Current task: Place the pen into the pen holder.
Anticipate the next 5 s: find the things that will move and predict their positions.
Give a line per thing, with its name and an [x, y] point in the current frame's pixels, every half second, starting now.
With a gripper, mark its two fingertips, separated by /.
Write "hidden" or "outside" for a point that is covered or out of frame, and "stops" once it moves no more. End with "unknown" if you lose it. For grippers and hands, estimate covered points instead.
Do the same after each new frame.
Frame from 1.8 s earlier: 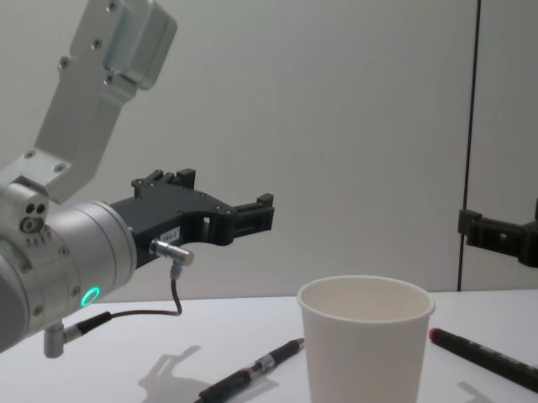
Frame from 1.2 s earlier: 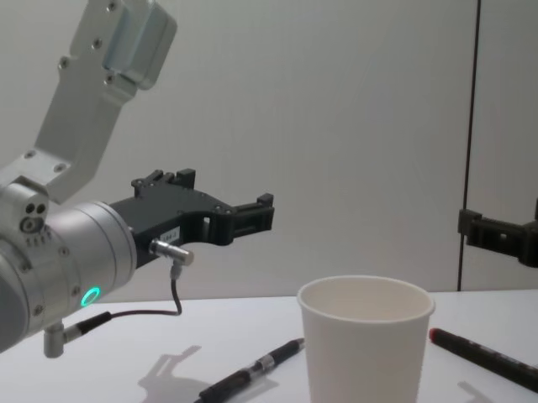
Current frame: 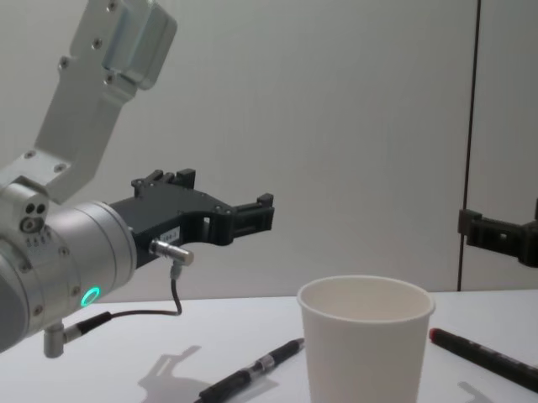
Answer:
right gripper: [464, 221]/[536, 207] [463, 221]/[536, 206] [450, 221]/[513, 196] [436, 236]/[482, 209] [422, 265]/[458, 247] [422, 289]/[460, 267] [427, 308]/[471, 279] [441, 315]/[489, 286] [442, 315]/[492, 292] [436, 318]/[484, 296] [422, 334]/[467, 313]

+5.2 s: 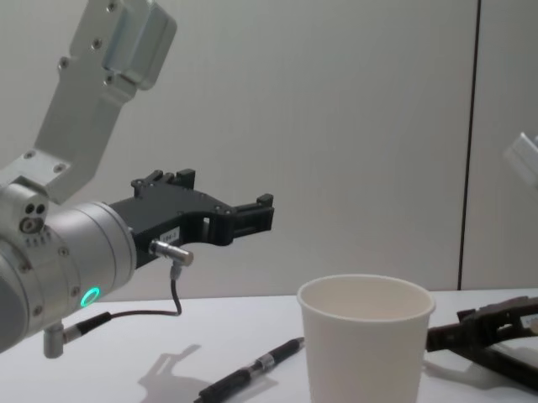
black marker with red ends: [496, 364] [496, 364] [492, 365] [490, 365] [489, 364] [477, 340] [453, 290] [425, 222] [403, 193] [369, 172] [334, 135]
right gripper: [419, 341]/[462, 320] [416, 346]/[456, 327] [422, 342]/[445, 332] [426, 340]/[440, 334] [425, 339]/[438, 332] [410, 311]/[423, 304] [386, 256]/[398, 249] [361, 183]/[373, 175] [338, 149]/[351, 140] [305, 121]/[318, 111] [274, 69]/[287, 60]

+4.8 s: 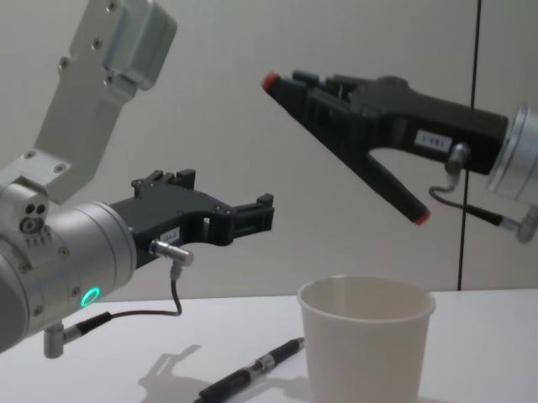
black marker with red ends: [346, 149] [316, 114] [328, 135] [340, 155] [339, 154] [361, 335] [398, 338] stops
white paper cup: [366, 348] [366, 348] [366, 348] [366, 348] [366, 348] [379, 347] stops
right gripper: [283, 92]/[297, 81] [261, 34]/[273, 27] [279, 53]/[291, 45] [297, 73]/[309, 64] [298, 71]/[311, 60] [293, 62]/[305, 55] [293, 62]/[319, 68] [340, 31]/[378, 34] [388, 0]/[437, 0] [455, 23]/[486, 0] [456, 45]/[490, 23]

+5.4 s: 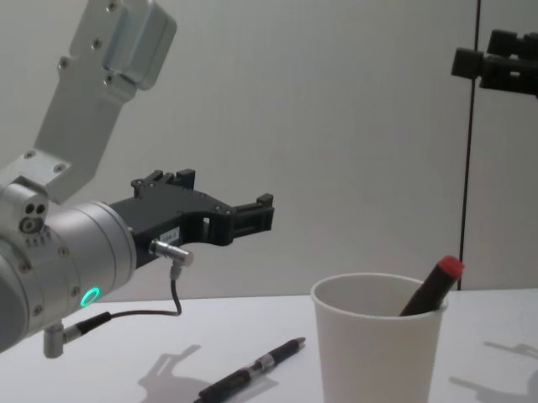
left gripper: [188, 178]/[267, 203] [188, 178]/[267, 203] [188, 178]/[267, 203] [189, 180]/[268, 205] [183, 214]/[260, 240] [185, 252]/[259, 279] [197, 279]/[269, 307] [209, 307]/[278, 335] [215, 327]/[281, 357] [217, 340]/[284, 372] [220, 351]/[285, 380]
right gripper: [456, 62]/[493, 42] [456, 74]/[495, 54] [456, 86]/[496, 66] [471, 121]/[514, 102] [487, 153]/[533, 136] [493, 162]/[536, 145] [495, 165]/[536, 148] stops

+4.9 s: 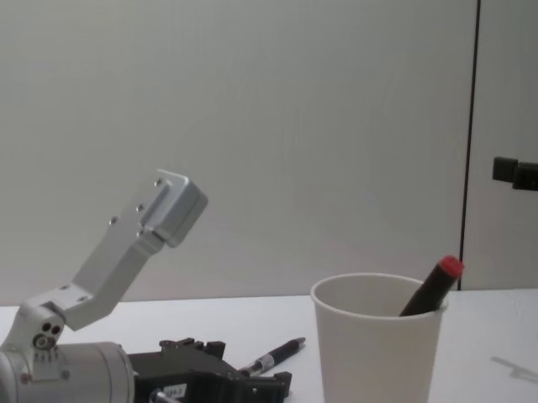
black ballpoint pen: [249, 374] [249, 374] [249, 374] [250, 373] [246, 333] [239, 267] [232, 201] [212, 141] [192, 82] [179, 44] [176, 40]
left gripper: [219, 350]/[286, 381] [226, 353]/[282, 378] [240, 361]/[264, 372] [243, 363]/[256, 369] [238, 324]/[252, 329] [230, 259]/[244, 262] [222, 194]/[236, 196] [200, 136]/[215, 136] [177, 78]/[194, 75] [163, 41]/[179, 37] [160, 37]/[177, 33]
right gripper: [497, 169]/[536, 152] [497, 169]/[536, 152] [497, 169]/[536, 152] [497, 169]/[536, 152] [497, 169]/[536, 152] [497, 169]/[536, 152] [497, 169]/[536, 152] [465, 120]/[508, 109] [433, 71]/[478, 67] [401, 15]/[448, 18] outside

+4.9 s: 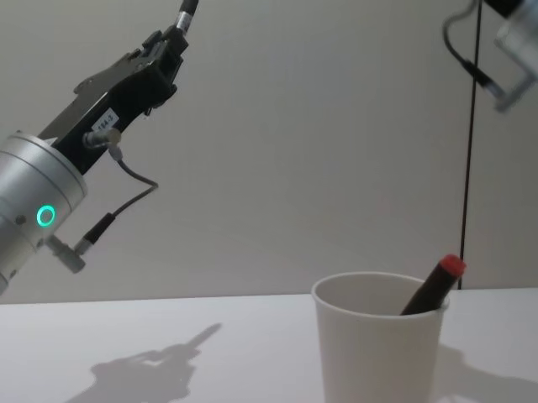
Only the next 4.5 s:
right gripper: outside outside outside outside outside outside outside outside [207, 0]/[238, 5] [185, 0]/[216, 27]

